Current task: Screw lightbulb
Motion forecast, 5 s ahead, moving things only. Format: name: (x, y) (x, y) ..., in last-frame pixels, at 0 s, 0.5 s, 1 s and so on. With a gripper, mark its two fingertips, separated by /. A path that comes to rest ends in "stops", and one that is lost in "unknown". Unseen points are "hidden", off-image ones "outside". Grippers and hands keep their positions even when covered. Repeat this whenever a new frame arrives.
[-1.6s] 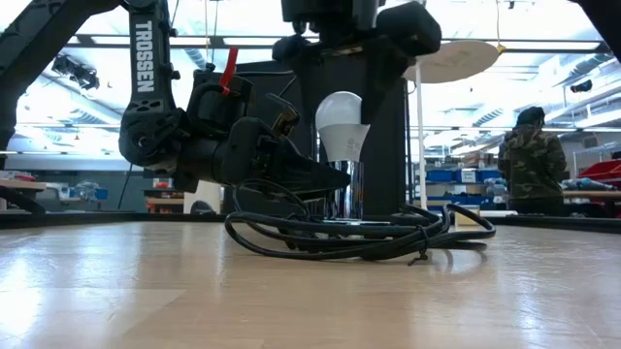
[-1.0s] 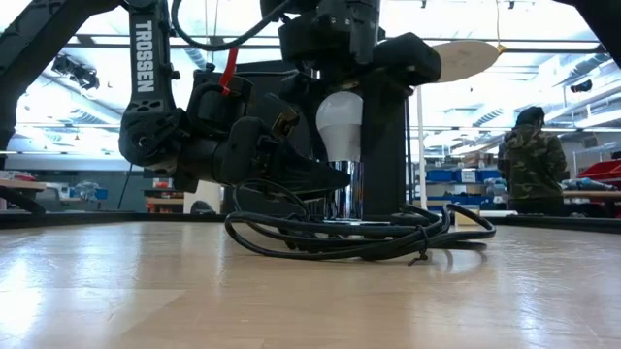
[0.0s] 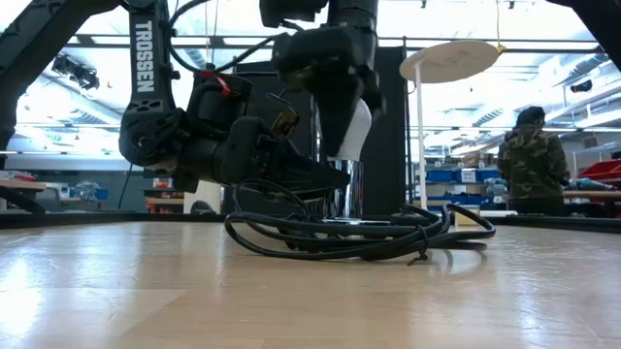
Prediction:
robot's right gripper: (332, 152)/(345, 161) (318, 153)/(361, 160) (313, 142)/(359, 152) (311, 126)/(354, 141) (319, 119)/(338, 142) (363, 125)/(306, 130) (380, 151)/(316, 149) (369, 165)/(329, 166) (353, 162)/(332, 167) (334, 158)/(347, 168) (324, 158)/(360, 169)

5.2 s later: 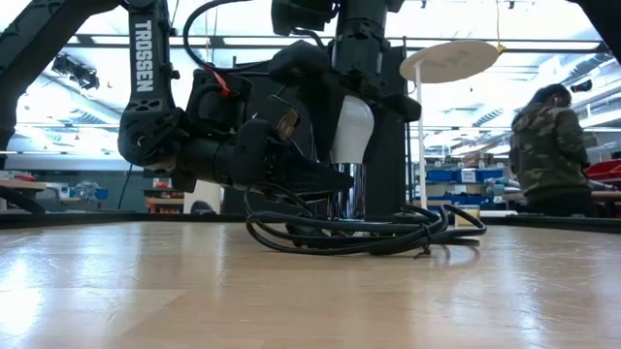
coiled black power cord: (363, 229) (363, 229) (364, 229) (364, 229) (364, 229) (365, 229) (362, 228) (358, 227) (351, 226) (344, 225) (342, 225)
robot's right gripper: (324, 157)/(359, 169) (333, 149)/(347, 170) (356, 158)/(330, 168) (348, 130)/(314, 135) (362, 129)/(310, 127) (366, 151)/(314, 149) (359, 150)/(325, 151) (351, 147)/(335, 152) (338, 144)/(347, 153) (332, 143)/(360, 153) (332, 144)/(376, 151)

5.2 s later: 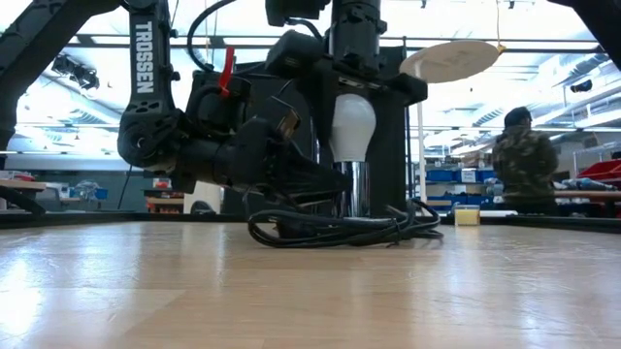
robot's left gripper: (357, 189)/(355, 183) (357, 189)/(356, 182) (358, 188)/(356, 182) (357, 191)/(356, 185) (357, 195)/(355, 189) (356, 195)/(355, 190) (355, 188)/(349, 177) (327, 186)/(318, 180) (298, 145)/(291, 139) (295, 148)/(291, 139) (275, 129)/(275, 120)
robot's right gripper: (327, 143)/(371, 153) (320, 136)/(365, 157) (320, 143)/(373, 156) (320, 144)/(377, 153) (378, 120)/(414, 127) (404, 126)/(426, 103) (443, 176)/(466, 141) (419, 178)/(445, 144) (430, 193)/(462, 171) (415, 194)/(428, 195) (388, 172)/(396, 178)

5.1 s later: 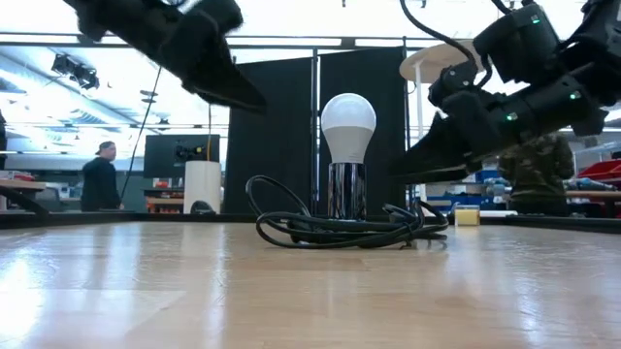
robot's left gripper: (270, 113)/(271, 105) (232, 125)/(230, 117) (197, 133)/(198, 128) (198, 133)/(197, 124) (201, 131)/(199, 120) (202, 129)/(200, 118) (203, 125)/(201, 113) (212, 150)/(207, 137) (266, 145)/(263, 137) (320, 169)/(324, 163) (339, 179)/(347, 171)
robot's right gripper: (387, 170)/(392, 178) (405, 191)/(402, 197) (434, 191)/(431, 203) (427, 175)/(427, 194) (420, 170)/(426, 198) (417, 170)/(428, 197) (415, 169)/(432, 198) (385, 162)/(397, 192) (390, 172)/(408, 190) (397, 127)/(415, 150) (403, 130)/(420, 152)

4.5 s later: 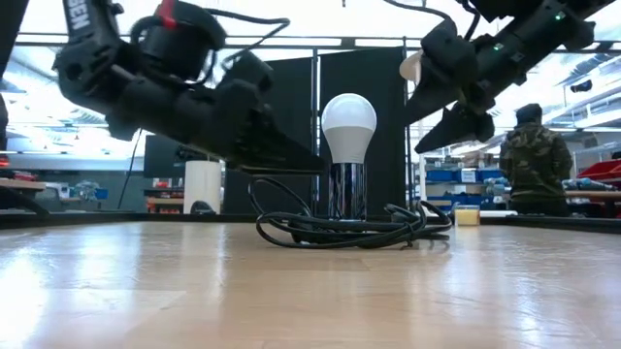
white light bulb: (348, 128) (353, 135) (357, 139) (358, 140) (366, 143) (372, 143) stops
chrome lamp socket base: (347, 200) (352, 202) (356, 203) (357, 203) (365, 204) (371, 204) stops
coiled black power cord: (349, 224) (352, 224) (355, 224) (355, 224) (358, 224) (363, 224) (366, 224) (369, 224) stops
robot's left gripper: (320, 169)/(324, 163) (339, 179)/(347, 171) (336, 179)/(344, 173) (348, 172)/(356, 167) (351, 184)/(357, 182) (364, 186)/(371, 183) (369, 185)/(377, 185) (379, 205)/(389, 204) stops
robot's right gripper: (397, 127)/(415, 150) (403, 130)/(420, 152) (400, 135)/(419, 153) (395, 102)/(413, 121) (392, 88)/(410, 107) (400, 93)/(417, 113) (393, 84)/(424, 102) (351, 87)/(396, 105) (352, 112)/(402, 120) (352, 145)/(402, 144) (348, 163)/(394, 162)

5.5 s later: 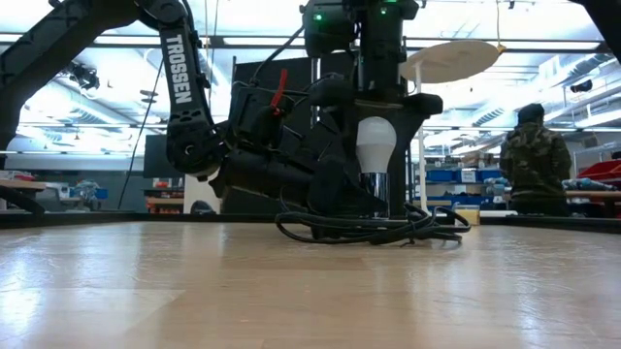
robot's right gripper: (350, 160)/(395, 163) (349, 157)/(391, 164) (354, 160)/(387, 164) (369, 160)/(372, 164) (388, 162)/(366, 164) (369, 155)/(384, 166) (350, 159)/(391, 162) (347, 154)/(381, 156) (367, 159)/(375, 158) (391, 162)/(361, 160) (376, 145)/(383, 149)

